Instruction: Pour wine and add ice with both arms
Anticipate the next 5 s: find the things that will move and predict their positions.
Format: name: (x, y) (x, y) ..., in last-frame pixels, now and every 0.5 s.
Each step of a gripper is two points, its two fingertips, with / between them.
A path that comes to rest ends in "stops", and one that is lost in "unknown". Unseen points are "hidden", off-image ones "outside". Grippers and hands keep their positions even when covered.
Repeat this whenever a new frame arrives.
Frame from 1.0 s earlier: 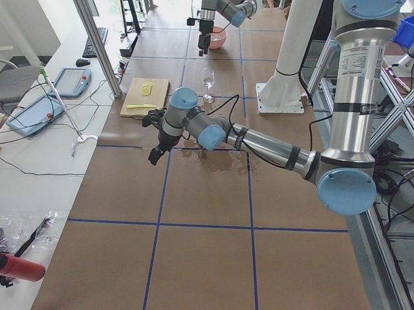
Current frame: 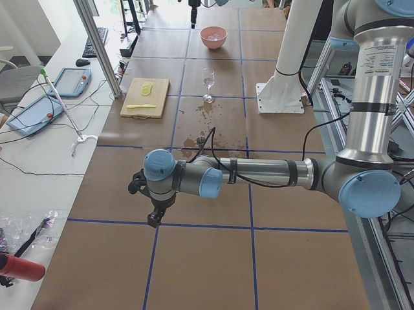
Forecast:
robot's left gripper: (159, 223)/(172, 203) (164, 231)/(176, 209) (168, 234)/(179, 212) (175, 242)/(185, 219) (176, 246)/(186, 223) (176, 245)/(185, 222) (169, 232)/(180, 209) (167, 226)/(178, 204) (167, 226)/(178, 204) (167, 228)/(179, 205) (167, 232)/(178, 209)
robot's right gripper: (194, 29)/(195, 25) (199, 15)/(197, 10) (202, 6)/(201, 1) stops

